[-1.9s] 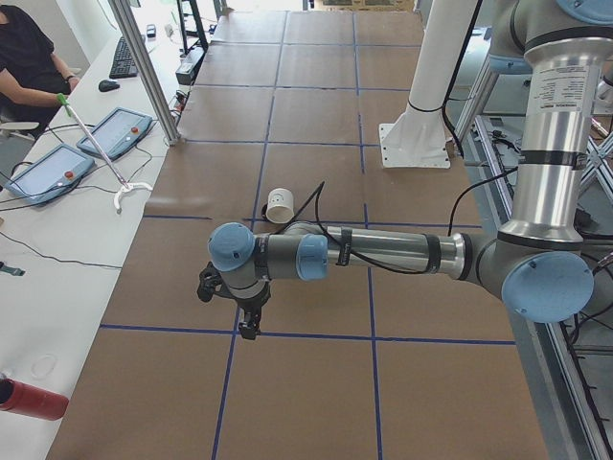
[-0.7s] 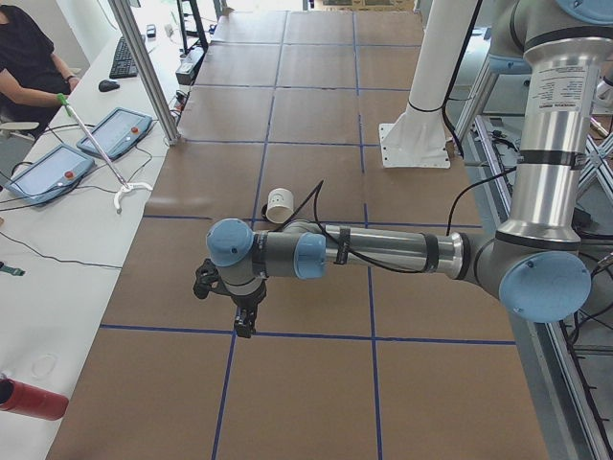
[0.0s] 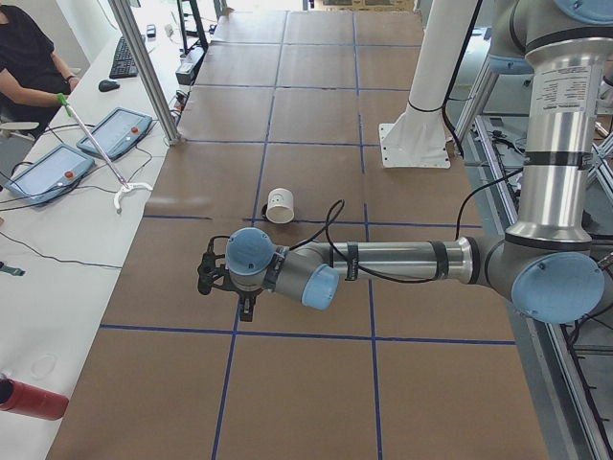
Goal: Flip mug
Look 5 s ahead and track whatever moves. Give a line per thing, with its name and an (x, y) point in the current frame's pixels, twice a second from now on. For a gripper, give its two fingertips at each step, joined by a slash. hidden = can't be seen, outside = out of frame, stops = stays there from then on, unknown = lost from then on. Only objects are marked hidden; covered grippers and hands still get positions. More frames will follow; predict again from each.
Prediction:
robot's left gripper: (247, 310)/(251, 276) (263, 300)/(262, 267) (270, 281)/(265, 251) (276, 262)/(270, 233) (278, 245)/(277, 217) (275, 222)/(275, 197) (276, 217)/(276, 192) (278, 216)/(278, 191) (277, 212)/(277, 188) (278, 210)/(278, 189) (279, 205)/(279, 192)

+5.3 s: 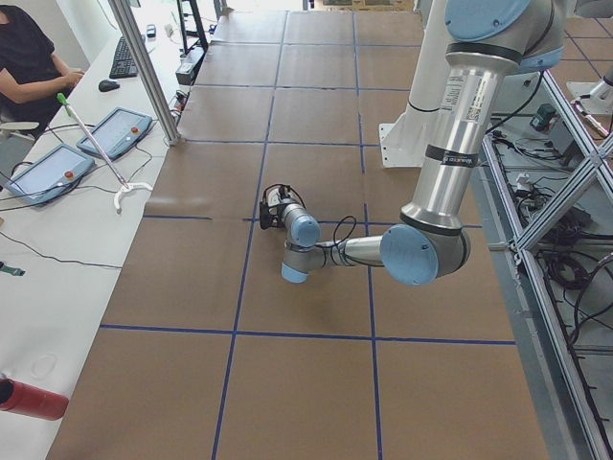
white mug with black handle: (279, 202) (278, 193) (278, 185) (279, 166) (280, 144) (284, 131) (295, 131) (300, 133) (304, 136) stops
robot's left gripper: (279, 202)/(279, 194) (281, 190)/(281, 188) (281, 180)/(281, 178) (271, 154)/(271, 153) (266, 133)/(266, 132) (284, 124)/(283, 122) (295, 124)/(295, 123) (297, 128)/(297, 127) (302, 130)/(302, 129) stops

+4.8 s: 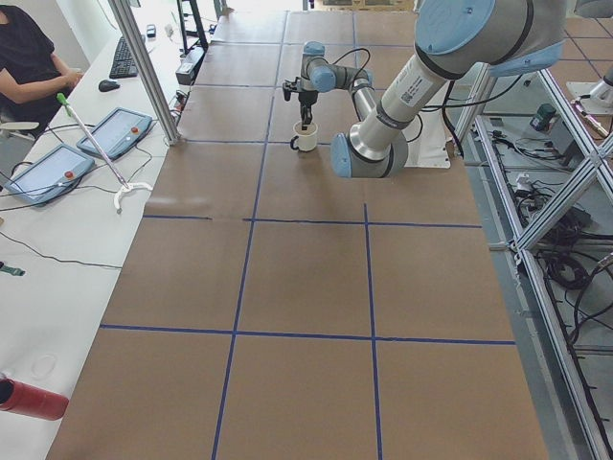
robot's left gripper: (304, 131)/(304, 129) (303, 127)/(301, 116) (291, 114)/(290, 100) (261, 124)/(265, 107) (239, 176)/(248, 156) (249, 265)/(261, 238) (272, 328)/(285, 295) (274, 338)/(286, 303) (271, 337)/(283, 303) stops

